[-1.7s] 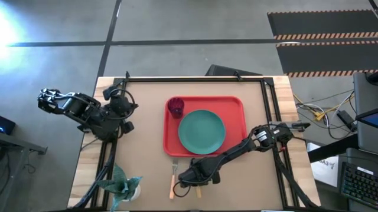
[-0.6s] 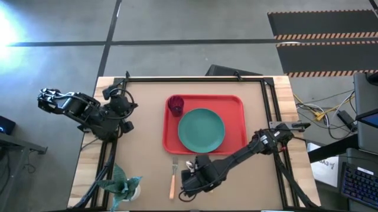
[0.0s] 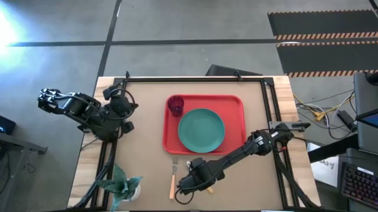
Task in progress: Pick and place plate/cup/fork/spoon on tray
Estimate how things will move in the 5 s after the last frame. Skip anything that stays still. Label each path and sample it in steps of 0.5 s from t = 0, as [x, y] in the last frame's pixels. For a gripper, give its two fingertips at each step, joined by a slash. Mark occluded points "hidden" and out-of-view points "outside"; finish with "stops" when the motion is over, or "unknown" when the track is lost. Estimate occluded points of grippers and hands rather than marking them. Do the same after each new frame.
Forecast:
spoon with wooden handle: [200, 177] [200, 177] [200, 177] [200, 178] [200, 179] hidden hidden [232, 134] [230, 131] [228, 133] [228, 135]
robot's right gripper: [199, 182]/[205, 180] [198, 185]/[205, 181] [199, 186]/[204, 183] [201, 186]/[203, 185] [202, 181]/[204, 181] [211, 159]/[212, 159] [237, 138]/[238, 138] [230, 138]/[231, 138] [228, 137]/[229, 137] [228, 138]/[229, 138] [226, 141]/[227, 141]

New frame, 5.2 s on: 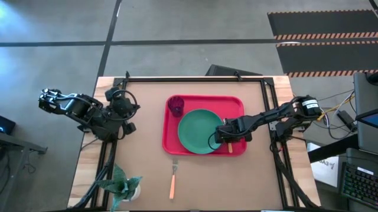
fork with peach handle: [174, 178] [174, 178] [174, 178] [174, 178] [174, 178] [174, 178] [174, 178] [174, 178] [174, 178] [177, 179] [182, 180]
robot's left gripper: [140, 107]/[140, 107] [140, 107]/[140, 107] [140, 107]/[140, 107] [140, 107]/[140, 107] [140, 112]/[140, 112] [159, 149]/[159, 149] [166, 170]/[166, 170] [165, 173]/[165, 173] [169, 173]/[169, 173] [175, 175]/[175, 175] [177, 173]/[177, 173]
robot's right gripper: [226, 141]/[227, 141] [227, 139]/[228, 139] [227, 137]/[228, 137] [226, 136]/[229, 135] [224, 132]/[227, 132] [213, 123]/[213, 123] [214, 124]/[214, 124] [214, 125]/[214, 124] [214, 125]/[214, 124] [214, 126]/[214, 126] [214, 129]/[214, 128]

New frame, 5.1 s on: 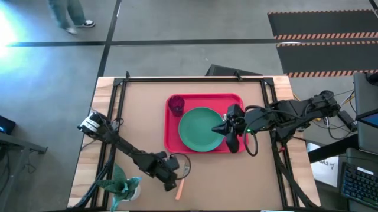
robot's left gripper: [173, 173]/[173, 173] [174, 178]/[174, 178] [178, 181]/[178, 181] [180, 178]/[180, 178] [190, 172]/[190, 172] [184, 171]/[184, 171] [180, 180]/[180, 180] [182, 186]/[182, 186] [199, 176]/[199, 176] [184, 171]/[184, 171] [183, 177]/[183, 177]
robot's right gripper: [214, 129]/[214, 129] [214, 130]/[214, 129] [214, 130]/[214, 130] [213, 131]/[213, 130] [214, 132]/[214, 132] [214, 133]/[214, 133] [214, 133]/[214, 133] [215, 141]/[215, 141] [216, 143]/[216, 143] stops

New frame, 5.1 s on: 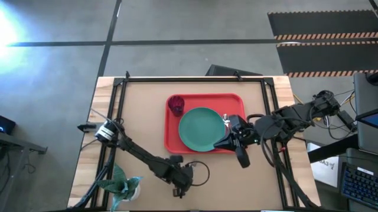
fork with peach handle: [188, 178] [202, 181] stops
robot's left gripper: [183, 178]/[183, 178] [201, 174]/[201, 174] [195, 164]/[195, 164] [168, 141]/[168, 141] [148, 136]/[148, 136] [139, 132]/[139, 132] stops
robot's right gripper: [217, 145]/[217, 145] [218, 147]/[217, 147] [217, 148]/[217, 147] [204, 167]/[204, 167] [204, 198]/[206, 197] [207, 195]/[212, 191] [198, 174]/[204, 172] [199, 178]/[205, 176] [199, 179]/[205, 177] [198, 181]/[204, 180] [203, 181]/[204, 181]

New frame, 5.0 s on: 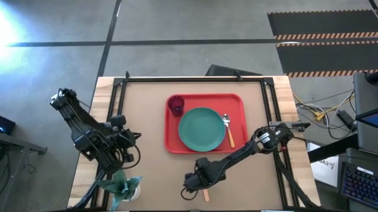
fork with peach handle: [203, 181] [194, 176] hidden [243, 134] [246, 139] [243, 130] [238, 123] [234, 126] [233, 129] stops
robot's left gripper: [141, 134]/[141, 134] [141, 134]/[141, 134] [142, 136]/[142, 136] [142, 136]/[142, 136] [144, 135]/[144, 135] [147, 133]/[147, 133] [147, 123]/[147, 123] [148, 98]/[148, 98] [152, 92]/[152, 92] [154, 94]/[154, 94] [155, 95]/[155, 95]
robot's right gripper: [203, 181]/[204, 180] [194, 172]/[194, 172] [213, 142]/[214, 142] [240, 133]/[241, 133] [243, 139]/[244, 138] [241, 129]/[242, 129] [235, 121]/[235, 121] [234, 125]/[234, 125] [229, 127]/[230, 127] [231, 130]/[231, 130] [229, 130]/[232, 129]

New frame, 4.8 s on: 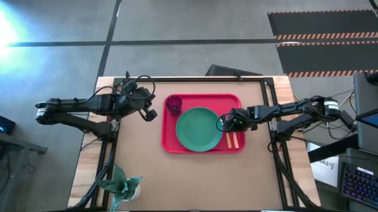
robot's right gripper: [230, 130]/[232, 129] [229, 129]/[232, 129] [229, 122]/[231, 122] [226, 114]/[228, 113] [219, 107]/[219, 107] [212, 93]/[212, 93] [201, 90]/[201, 90] [204, 88]/[205, 88] [206, 88]/[206, 88] [206, 87]/[207, 87] [210, 88]/[210, 88]

